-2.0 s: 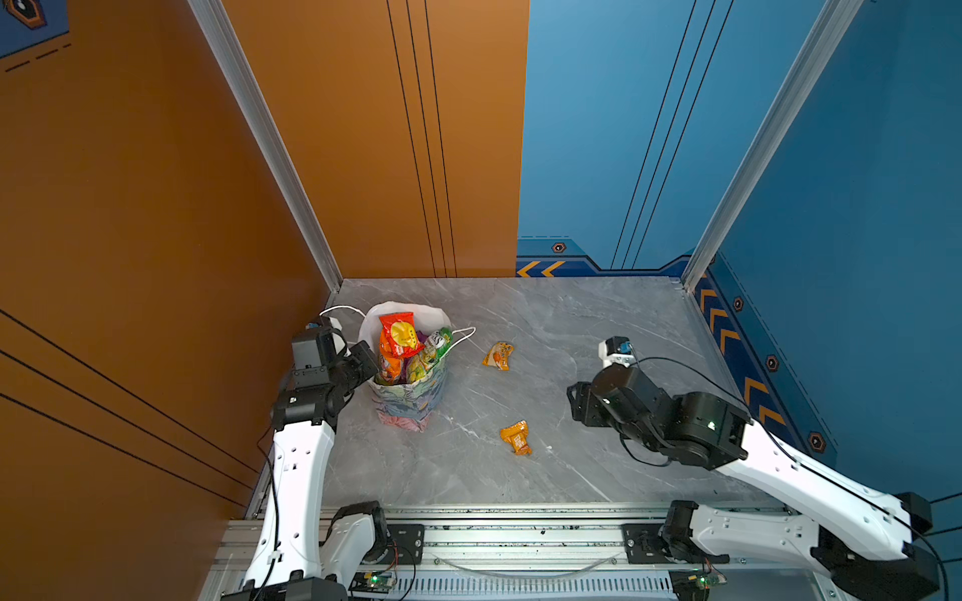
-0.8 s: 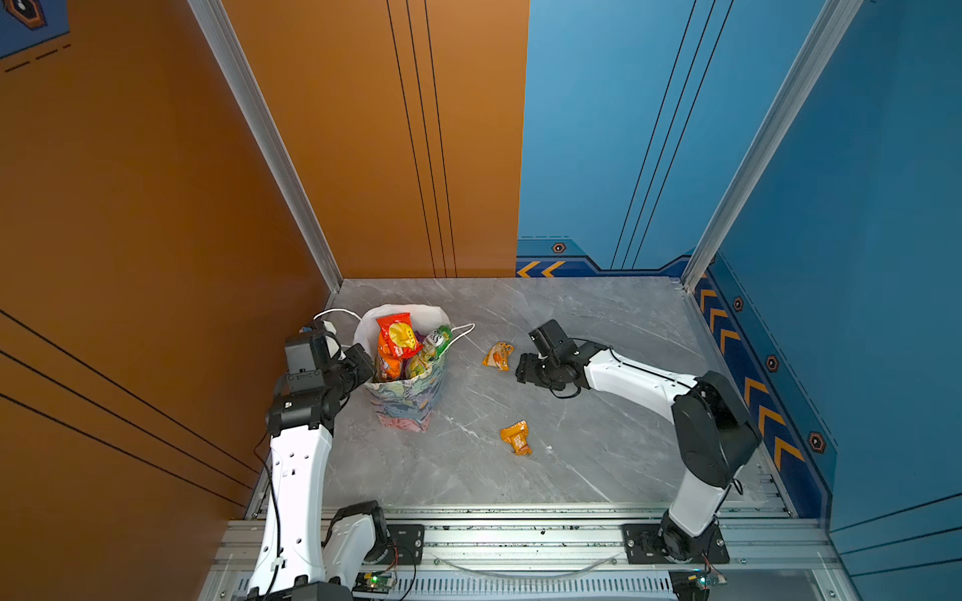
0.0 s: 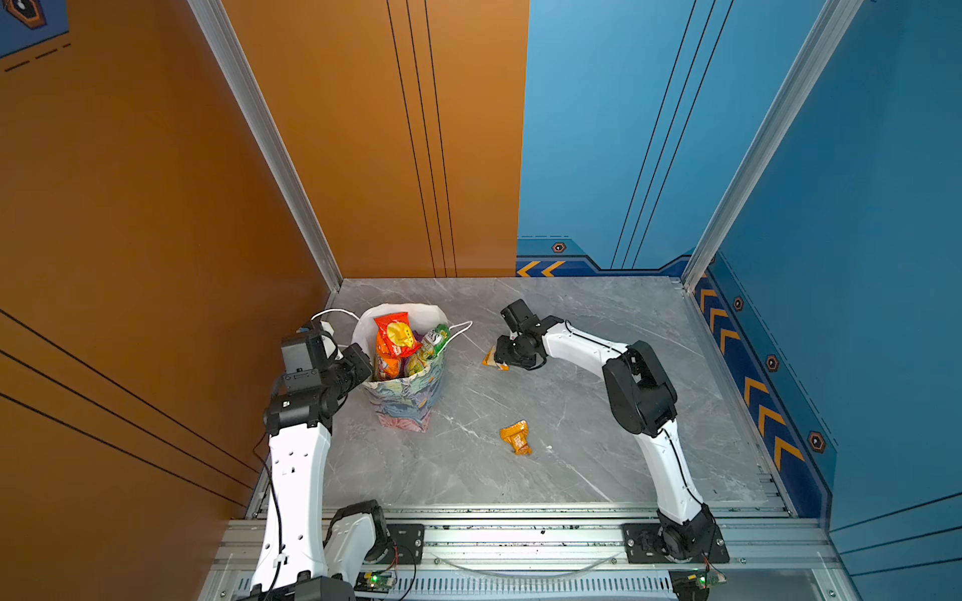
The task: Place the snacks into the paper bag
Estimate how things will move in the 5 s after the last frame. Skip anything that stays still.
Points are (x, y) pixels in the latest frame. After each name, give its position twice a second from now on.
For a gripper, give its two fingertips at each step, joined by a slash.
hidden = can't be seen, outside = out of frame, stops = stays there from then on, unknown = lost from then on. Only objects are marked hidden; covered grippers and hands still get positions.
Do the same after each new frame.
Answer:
orange snack packet: (498, 358) (499, 356) (511, 368) (516, 379) (525, 371) (517, 324) (477, 309) (426, 317) (423, 329) stops
robot's right gripper: (495, 358)/(512, 361) (501, 360)/(504, 360) (515, 371)/(517, 371) (518, 389)/(520, 390) (528, 379)/(530, 379) (522, 330)/(524, 330) (474, 306)/(476, 306) (428, 331)/(430, 330) (424, 341)/(426, 340) (427, 337)/(433, 336) (422, 339)/(437, 334)

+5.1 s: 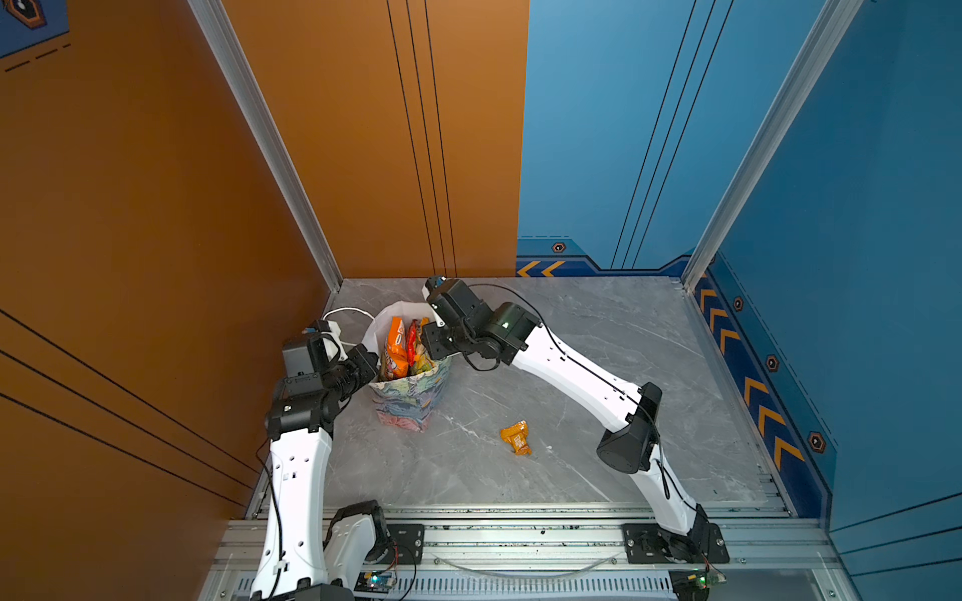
orange snack packet: (516, 437) (516, 437) (516, 437) (516, 437) (516, 437) hidden hidden (515, 371) (476, 347) (437, 324) (416, 327)
robot's right gripper: (421, 340)/(437, 335) (453, 341)/(475, 331) (506, 396)/(533, 385) (509, 419)/(538, 412) (506, 444)/(534, 438) (509, 448)/(526, 444) (513, 440)/(525, 437) (516, 368)/(529, 366) (488, 313)/(502, 310) (430, 319)/(443, 314) (408, 342)/(421, 336)

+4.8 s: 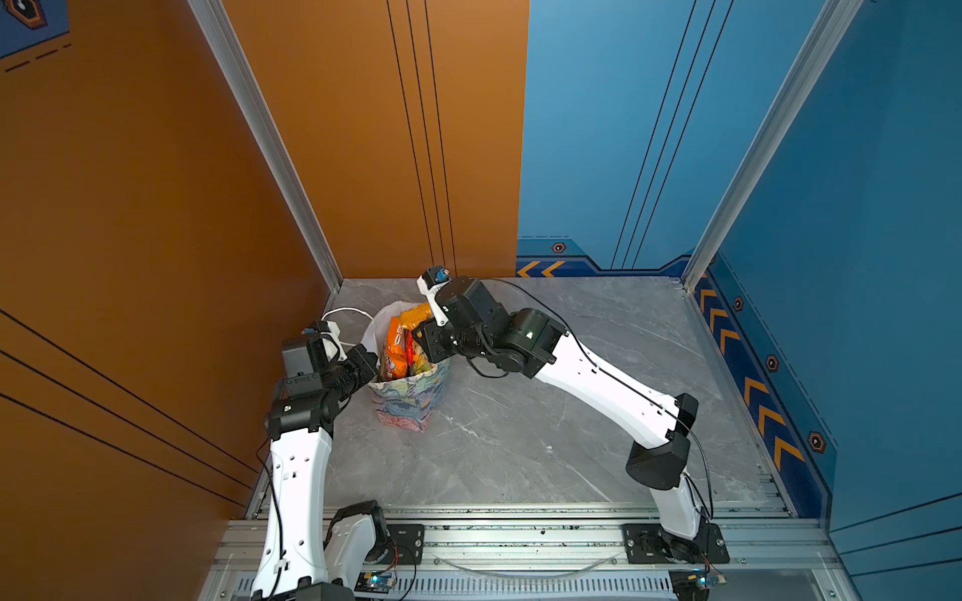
orange snack packet: hidden hidden hidden (425, 334) (425, 334) (425, 334) (429, 334) (445, 333) (488, 316) (512, 321) (525, 335)
orange snack packet: (418, 319) (414, 337) (411, 355) (414, 357) (415, 356) (415, 356) (420, 357) (439, 358) (486, 339) (512, 344) (527, 357)
patterned paper bag: (409, 365) (409, 365) (409, 365) (409, 365) (409, 365) (409, 365) (412, 364) (430, 364) (482, 347) (509, 352) (523, 365)
robot's left gripper: (376, 356)/(376, 356) (377, 356)/(377, 356) (378, 355)/(378, 355) (378, 355)/(378, 355) (378, 355)/(378, 355) (378, 355)/(378, 355) (382, 355)/(382, 354) (412, 353)/(413, 353) (456, 337)/(457, 337) (499, 355)/(500, 355) (480, 343)/(508, 338)
robot's right gripper: (414, 334)/(427, 329) (403, 350)/(416, 344) (399, 353)/(419, 344) (418, 349)/(439, 341) (450, 333)/(470, 329) (449, 347)/(469, 343) (447, 356)/(462, 354) (458, 358)/(460, 358) (510, 329)/(511, 329) (552, 345)/(553, 345) (545, 336)/(558, 337)

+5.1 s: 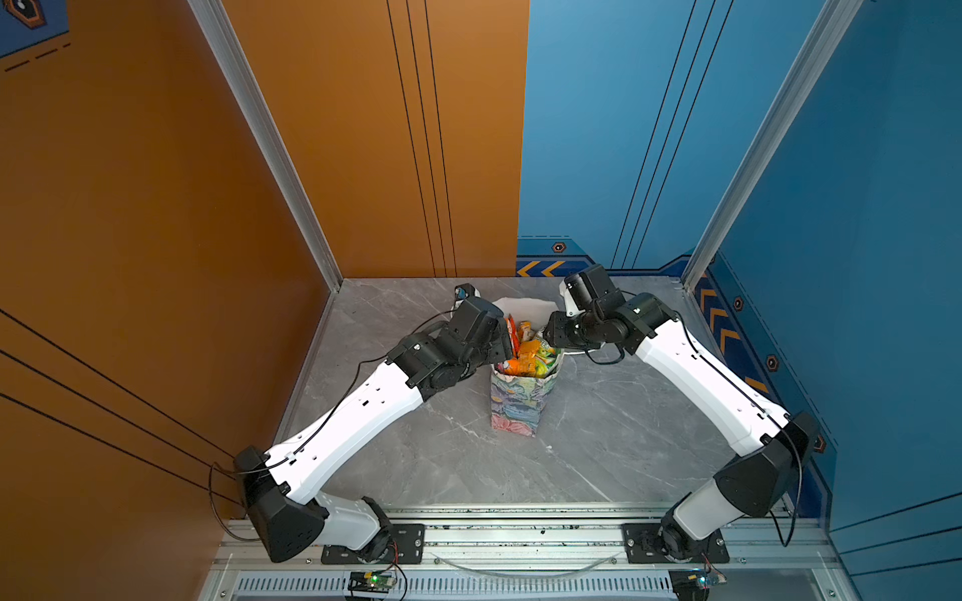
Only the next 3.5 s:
robot's left gripper: (477, 342)/(508, 335) (451, 334)/(494, 331) (382, 347)/(426, 336) (365, 371)/(405, 358) (351, 369)/(388, 357) (366, 366)/(402, 361) (373, 363)/(410, 359) (374, 362)/(410, 359)
robot's right gripper: (544, 336)/(559, 337) (544, 325)/(570, 328) (571, 301)/(601, 305) (641, 315)/(678, 329) (647, 366)/(687, 383) (631, 372)/(670, 379) (624, 364)/(662, 367) (627, 360)/(665, 365)

